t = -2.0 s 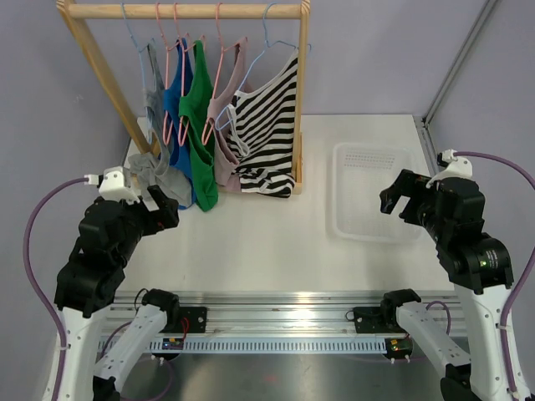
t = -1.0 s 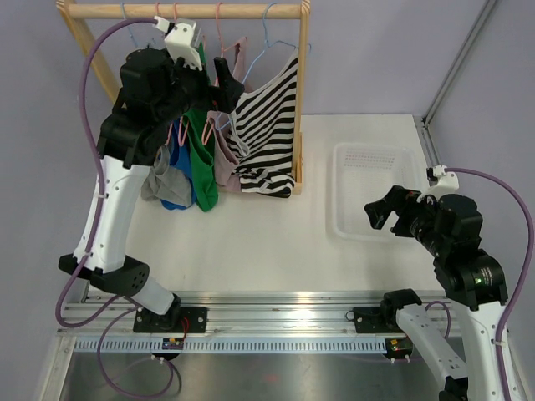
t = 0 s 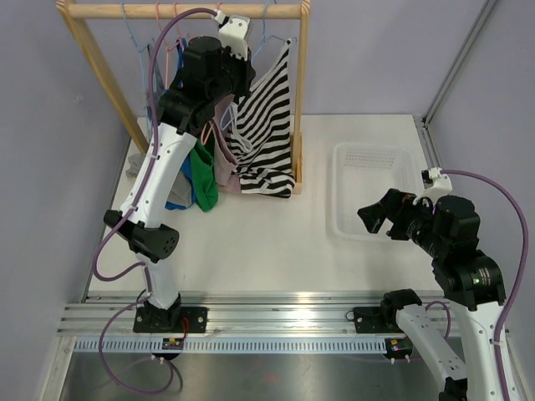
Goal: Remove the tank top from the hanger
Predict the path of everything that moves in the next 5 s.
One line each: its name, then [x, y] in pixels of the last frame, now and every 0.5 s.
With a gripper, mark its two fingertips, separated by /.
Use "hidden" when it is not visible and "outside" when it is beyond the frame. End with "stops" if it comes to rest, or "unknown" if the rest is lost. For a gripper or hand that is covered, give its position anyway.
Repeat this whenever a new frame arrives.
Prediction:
black and white striped tank top: [265, 134] [260, 160] [254, 191] [248, 222] [246, 227] [245, 228] [245, 227] [249, 223] [252, 218] [253, 214] [255, 225]
light blue hanger: [258, 72] [251, 114] [243, 163] [234, 211] [231, 220] [229, 222] [228, 222] [230, 219] [239, 183] [258, 105] [243, 85]
robot's left gripper: [253, 72]/[253, 72] [235, 73]/[235, 73] [225, 143]/[225, 143] [228, 219]/[228, 219] [226, 226]/[226, 226] [224, 228]/[224, 228] [222, 227]/[222, 227] [222, 227]/[222, 227] [222, 214]/[222, 214] [238, 144]/[238, 144] [233, 120]/[233, 120]
robot's right gripper: [360, 210]/[387, 213] [358, 209]/[385, 213] [344, 196]/[366, 197] [284, 194]/[303, 195] [269, 192]/[284, 190] [274, 191]/[281, 189] [268, 198]/[277, 196] [284, 183]/[284, 183] [296, 185]/[296, 185] [308, 203]/[308, 203] [300, 193]/[300, 193]

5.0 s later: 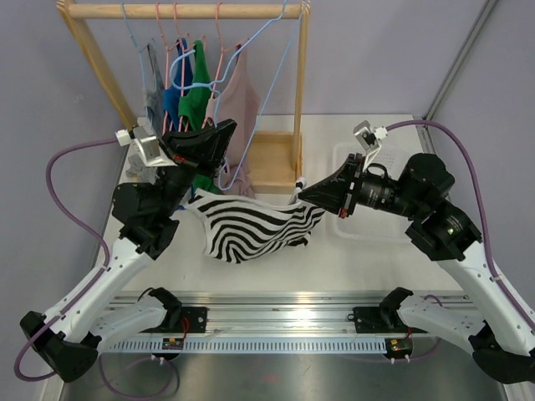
black and white striped tank top: [255, 226] [285, 257] [284, 258] [284, 258] [284, 258] [284, 258] [283, 259] [283, 236] [328, 180] [370, 199] [374, 207]
light blue hanger: [242, 85] [214, 118] [222, 122] [251, 73] [267, 72] [268, 74] [272, 74] stops
robot's left gripper: [233, 120]/[233, 120] [210, 149]/[210, 149] [218, 134]/[218, 134] [249, 68]/[249, 68] [264, 77]/[265, 77] [230, 85]/[267, 88] [171, 126]/[208, 124] [155, 165]/[192, 163] [143, 171]/[181, 170] [141, 141]/[181, 140] [175, 89]/[217, 92]
robot's right gripper: [300, 193]/[300, 193] [290, 225]/[292, 224] [291, 219]/[313, 213] [298, 217]/[321, 212] [298, 217]/[321, 211] [283, 232]/[308, 226] [273, 260]/[297, 249] [285, 241]/[285, 241] [332, 155]/[332, 155] [366, 173]/[396, 175] [356, 166]/[388, 168]

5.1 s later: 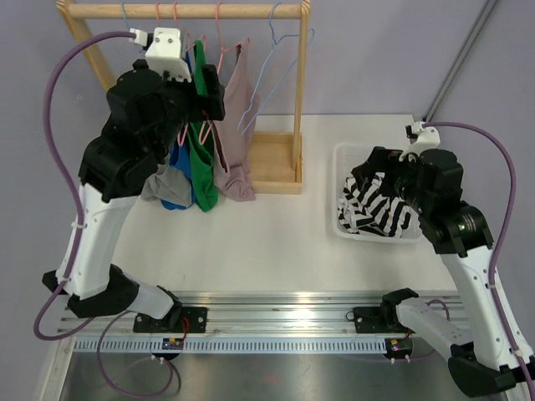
dusty pink tank top: [233, 129] [233, 129] [233, 128] [232, 129] [230, 152] [233, 208] [242, 217] [243, 215] [245, 211] [248, 207] [264, 218]
pink hanger: [222, 79] [222, 79] [221, 77] [217, 79] [211, 119] [218, 210] [232, 233] [236, 232] [237, 225] [238, 218] [245, 160]
robot's left gripper: [180, 84]/[220, 87] [196, 77]/[223, 79] [218, 76]/[219, 76] [215, 68]/[215, 68] [214, 115]/[214, 115] [218, 207]/[218, 207] [235, 234]/[235, 234] [239, 231]/[239, 231] [237, 233]/[237, 233] [230, 229]/[230, 229] [230, 175]/[230, 175]
robot's right gripper: [354, 169]/[385, 171] [340, 193]/[365, 190] [336, 197]/[359, 193] [335, 197]/[358, 194] [334, 197]/[356, 191] [317, 200]/[333, 197] [279, 212]/[295, 211] [281, 206]/[292, 205] [300, 198]/[302, 198] [304, 199]/[305, 199] [314, 212]/[315, 211]

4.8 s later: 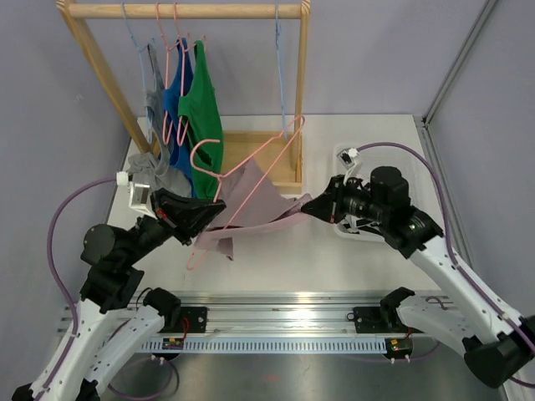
dusty pink tank top: [251, 207] [284, 235] [303, 245] [300, 247] [299, 248] [298, 248] [298, 248] [298, 248] [296, 246] [297, 226] [341, 197]
pink hanger: [239, 183] [255, 126] [201, 135] [207, 130] [227, 91] [248, 74] [261, 73] stops
robot's left gripper: [225, 202]/[225, 202] [235, 157]/[235, 157] [197, 159]/[197, 159] [206, 143]/[206, 143] [228, 83]/[228, 83] [251, 62]/[251, 62] [248, 79]/[267, 77] [193, 96]/[228, 93] [158, 147]/[192, 145] [139, 174]/[176, 174] [139, 179]/[176, 178]
robot's right gripper: [303, 208]/[304, 207] [312, 212]/[312, 211] [291, 229]/[292, 228] [294, 225]/[314, 221] [302, 224]/[324, 220] [306, 230]/[327, 225] [297, 237]/[318, 233] [282, 240]/[306, 236] [287, 240]/[293, 239] [296, 216]/[296, 216] [354, 162]/[354, 162]

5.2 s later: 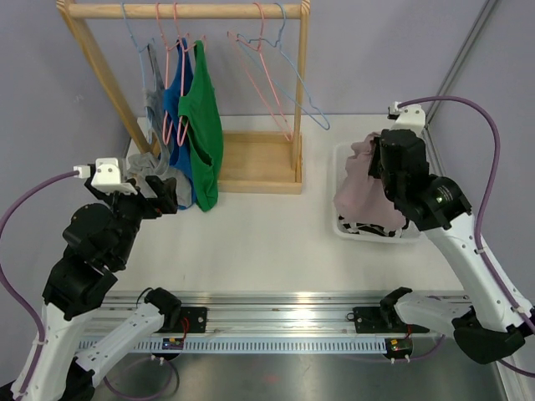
dusty pink tank top: [369, 185] [366, 199] stops
green tank top: [201, 129] [201, 129] [201, 129] [202, 129] [204, 129] [206, 131] [194, 123] [209, 181] [221, 203] [228, 213] [231, 211]
pink hanger: [188, 78] [188, 78] [188, 78] [188, 78] [191, 78] [194, 77] [185, 79] [195, 163] [218, 211] [231, 233] [234, 232]
robot's left gripper: [137, 179]/[174, 178] [136, 177]/[173, 175] [137, 123]/[178, 119] [169, 84]/[196, 82] [190, 77]/[193, 77] [193, 73]/[193, 73] [187, 70]/[187, 70] [197, 162]/[197, 162] [220, 225]/[220, 225] [232, 232]/[232, 232] [235, 234]/[235, 234]
robot's right gripper: [380, 153]/[380, 153] [361, 176]/[384, 180] [364, 158]/[393, 166] [341, 187]/[363, 190] [338, 190]/[359, 193] [336, 190]/[356, 193] [336, 190]/[356, 192] [323, 196]/[338, 193] [284, 218]/[297, 213] [262, 211]/[281, 208] [266, 205]/[267, 204]

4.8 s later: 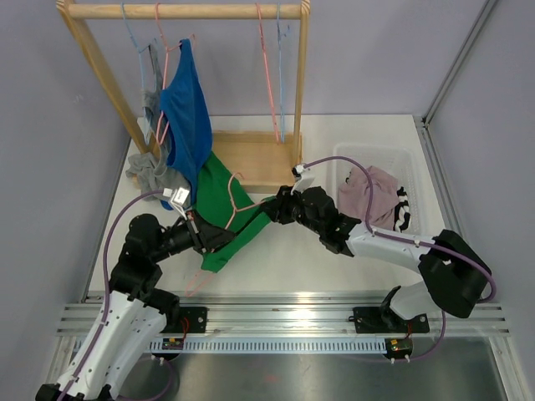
green tank top: [229, 212] [234, 210] [247, 205] [251, 213] [279, 236] [291, 249] stops
pink hanger: [233, 233] [236, 229] [235, 210] [223, 169] [212, 134] [195, 138] [198, 138] [216, 105] [238, 72] [251, 75] [248, 74]
robot's left gripper: [236, 233]/[236, 233] [232, 233]/[232, 233] [230, 228]/[230, 228] [222, 198]/[222, 198] [230, 160]/[230, 160] [195, 160]/[195, 160] [202, 150]/[202, 150] [217, 93]/[217, 93] [243, 65]/[243, 65] [250, 80]/[259, 77] [201, 104]/[229, 102]
robot's right gripper: [262, 206]/[268, 204] [284, 198]/[284, 198] [319, 171]/[319, 171] [295, 195]/[295, 195] [305, 218]/[305, 218] [280, 229]/[280, 229] [283, 224]/[307, 220] [296, 224]/[321, 220] [303, 237]/[325, 232] [294, 248]/[318, 244] [285, 258]/[311, 250]

